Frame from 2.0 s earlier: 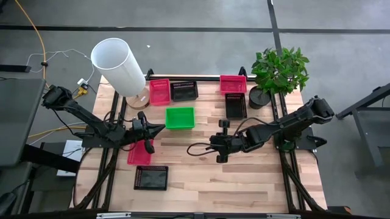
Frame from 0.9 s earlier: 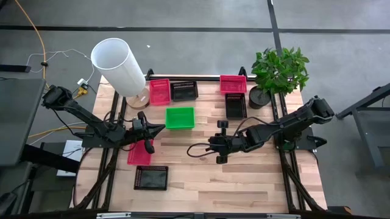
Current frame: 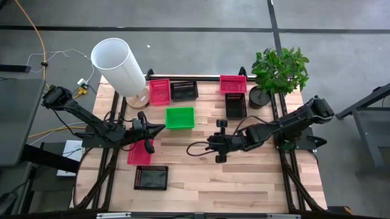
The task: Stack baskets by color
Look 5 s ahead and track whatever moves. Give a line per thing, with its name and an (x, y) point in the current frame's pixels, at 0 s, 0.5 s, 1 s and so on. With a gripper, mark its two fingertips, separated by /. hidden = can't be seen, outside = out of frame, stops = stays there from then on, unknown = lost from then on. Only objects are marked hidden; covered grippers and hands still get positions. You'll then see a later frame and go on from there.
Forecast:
black plastic basket: (236, 106) (236, 106) (236, 106) (236, 106) (236, 106) (233, 107) (222, 107) (200, 98) (186, 87) (181, 88) (182, 91)
robot's right gripper: (207, 139)/(207, 139) (199, 130)/(199, 130) (204, 123)/(204, 123) (228, 122)/(228, 122) (232, 120)/(233, 112) (234, 121)/(234, 117) (221, 125)/(221, 125) (211, 99)/(211, 99) (199, 88)/(199, 88) (194, 88)/(194, 88) (195, 91)/(192, 91)

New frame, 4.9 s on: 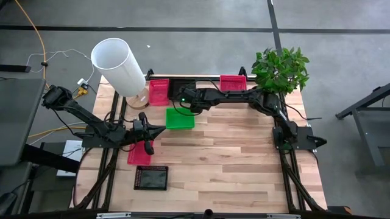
robot's left gripper: (166, 127)/(166, 127) (166, 128)/(166, 128) (166, 127)/(166, 127) (166, 127)/(166, 127) (167, 134)/(167, 134) (167, 134)/(167, 134) (167, 138)/(167, 138) (173, 164)/(172, 169) (145, 174)/(146, 183) (132, 176)/(136, 183) (135, 174)/(140, 181)
robot's right gripper: (194, 91)/(192, 91) (201, 84)/(196, 83) (214, 103)/(214, 103) (217, 135)/(217, 135) (215, 140)/(215, 140) (215, 141)/(215, 141) (214, 142)/(214, 142) (214, 141)/(214, 141) (214, 142)/(214, 142) (215, 144)/(215, 144) (215, 145)/(215, 145)

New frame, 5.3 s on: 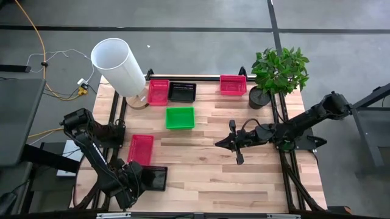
black plastic basket: (151, 178) (149, 180) (169, 150) (188, 120) (194, 104) (190, 98) (186, 92) stops
robot's left gripper: (133, 172)/(138, 179) (134, 175)/(136, 178) (146, 172)/(146, 172) (174, 115)/(174, 115) (177, 92)/(177, 92) (171, 87)/(171, 87) (173, 89)/(173, 89) (174, 90)/(176, 91) (173, 86)/(179, 88) (187, 92)/(192, 96) (189, 126)/(191, 133)

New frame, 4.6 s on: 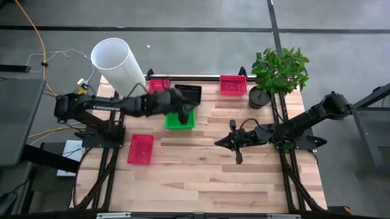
pink plastic basket: (141, 149) (141, 149) (141, 149) (141, 149) (141, 149) (141, 149) (144, 146) (148, 141) (156, 129) (161, 105) (161, 86)
robot's left gripper: (191, 100)/(195, 105) (184, 129)/(186, 137) (167, 137)/(166, 145) (166, 136)/(165, 145) (158, 155)/(157, 163) (144, 161)/(143, 169) (143, 162)/(142, 168) (153, 158)/(153, 158) (159, 150)/(159, 150) (163, 113)/(163, 113) (164, 99)/(164, 99)

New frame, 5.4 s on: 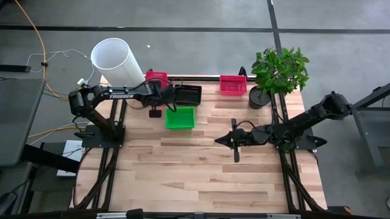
robot's left gripper: (157, 99)/(157, 99) (158, 100)/(158, 100) (158, 97)/(158, 101) (159, 96)/(159, 102) (170, 90)/(170, 97) (195, 108)/(196, 116) (172, 126)/(172, 134) (168, 125)/(170, 132) (169, 128)/(169, 137) stops
robot's right gripper: (215, 141)/(215, 141) (215, 141)/(215, 141) (215, 141)/(215, 141) (214, 140)/(214, 140) (214, 139)/(214, 139) (214, 139)/(214, 139) (214, 139)/(214, 139) (214, 137)/(214, 137) (214, 137)/(214, 137) (213, 121)/(213, 121) (222, 104)/(226, 97)

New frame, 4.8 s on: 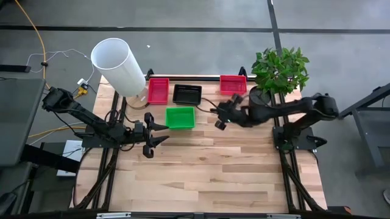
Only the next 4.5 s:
pink plastic basket: (233, 85) (233, 84) (232, 84) (232, 84) (225, 85) (206, 89) (184, 92) (167, 88) (162, 87) (161, 89)
robot's left gripper: (169, 128)/(169, 136) (169, 128)/(169, 136) (169, 128)/(169, 136) (169, 128)/(169, 136) (169, 128)/(169, 136) (166, 133)/(164, 142) (164, 132)/(162, 141) (163, 133)/(160, 142) (163, 133)/(161, 142) (164, 136)/(161, 145)
robot's right gripper: (217, 109)/(220, 104) (227, 97)/(230, 90) (228, 93)/(230, 86) (230, 92)/(230, 91) (227, 92)/(227, 92) (208, 101)/(208, 101) (187, 101)/(187, 101) (175, 95)/(175, 95) (168, 93)/(168, 93) (169, 95)/(169, 95)

